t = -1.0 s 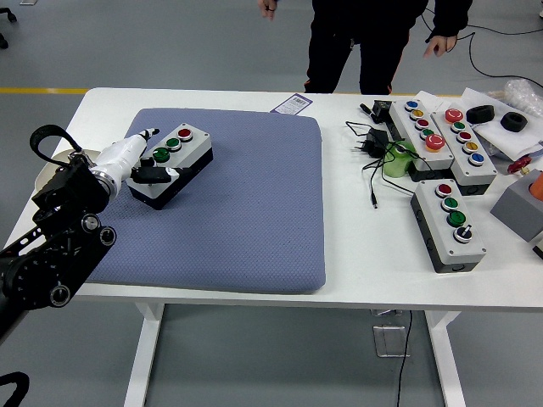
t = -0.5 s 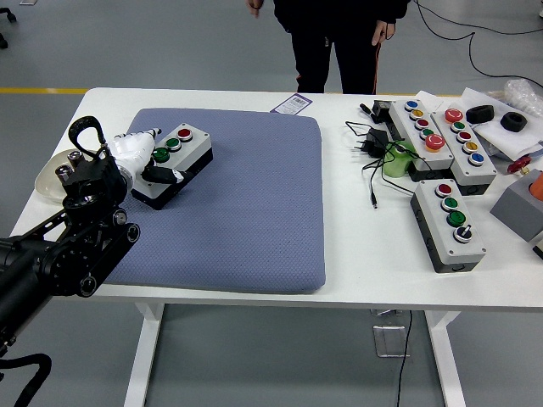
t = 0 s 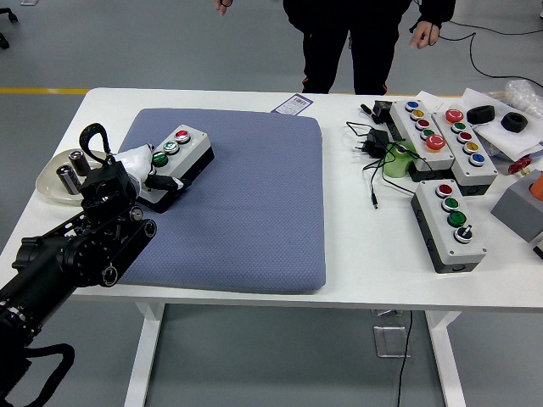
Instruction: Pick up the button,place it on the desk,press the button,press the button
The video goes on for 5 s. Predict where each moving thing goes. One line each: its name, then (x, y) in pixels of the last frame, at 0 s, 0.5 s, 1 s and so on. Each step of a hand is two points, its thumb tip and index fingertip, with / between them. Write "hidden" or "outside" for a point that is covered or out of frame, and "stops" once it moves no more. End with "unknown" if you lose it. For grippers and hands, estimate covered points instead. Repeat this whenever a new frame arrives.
grey push-button box: (173, 167) (181, 168) (188, 170) (206, 177) (214, 188) (219, 205) (216, 215) (205, 213) stops
white robot hand: (190, 182)/(156, 146) (192, 191)/(163, 147) (196, 191)/(172, 147) (213, 189)/(192, 152) (219, 200)/(207, 160) (219, 223)/(219, 176) (214, 232)/(218, 186) (211, 226)/(206, 184) (218, 191)/(217, 129) (222, 144)/(203, 87) (228, 177)/(216, 163)
human hand on the left: (224, 14)/(219, 12) (361, 6)/(353, 10) outside (247, 18)/(243, 14) (266, 13)/(261, 14) (291, 32)/(284, 31) (286, 19)/(282, 16) (265, 20)/(258, 22) (319, 36)/(311, 36) (298, 22)/(292, 21) (261, 22)/(255, 21)
human hand on the right: (411, 45)/(420, 47) (407, 8)/(417, 10) (437, 42)/(444, 42) (407, 56)/(413, 56) (385, 30)/(393, 35) (418, 59)/(425, 59) (378, 49)/(384, 46) (384, 26)/(390, 31) (420, 51)/(426, 52) (434, 52)/(441, 52) (401, 51)/(407, 53)

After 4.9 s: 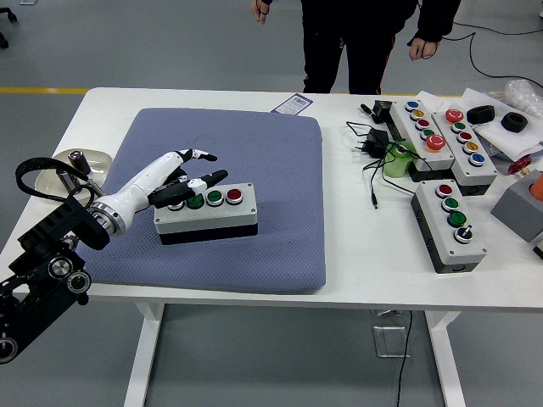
white robot hand: (227, 173)/(216, 159) (231, 195)/(216, 181) (232, 208)/(214, 192) (231, 210)/(213, 195) (230, 209)/(211, 198) (241, 187)/(221, 181) (256, 193)/(235, 189) (254, 202)/(233, 194) (229, 155)/(213, 153) (123, 95)/(128, 103) (25, 88)/(50, 94)
human hand on the left: (264, 22)/(258, 21) (250, 23)/(244, 22) outside outside (369, 16)/(364, 24) (282, 35)/(276, 38) (250, 53)/(243, 57) (253, 52)/(246, 56) (279, 56)/(272, 59) (270, 60)/(263, 63) (241, 51)/(233, 55)
human hand on the right: (411, 58)/(417, 58) (362, 22)/(371, 29) outside outside (396, 8)/(388, 19) (471, 52)/(477, 53) (337, 60)/(339, 69) (360, 67)/(362, 73) (382, 69)/(382, 78) (342, 59)/(340, 71) (273, 124)/(278, 148)

